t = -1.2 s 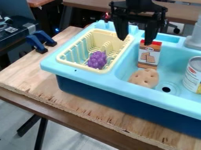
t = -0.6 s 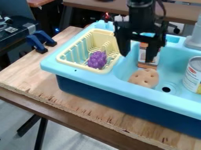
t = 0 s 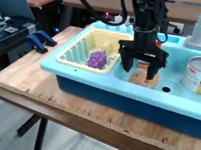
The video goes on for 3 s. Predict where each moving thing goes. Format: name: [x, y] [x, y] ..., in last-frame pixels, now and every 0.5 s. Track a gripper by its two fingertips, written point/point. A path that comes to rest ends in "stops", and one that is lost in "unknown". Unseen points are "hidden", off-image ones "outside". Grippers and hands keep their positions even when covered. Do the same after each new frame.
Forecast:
tan toy potato: [144, 79] [145, 78] [148, 71] [152, 65] [163, 71] [175, 88] [178, 93]
black robot gripper: [127, 71]/[149, 79] [129, 79]/[150, 87] [132, 72]/[154, 80] [136, 66]/[157, 73] [148, 72]/[169, 78] [158, 89]/[181, 97] [162, 93]/[189, 102]

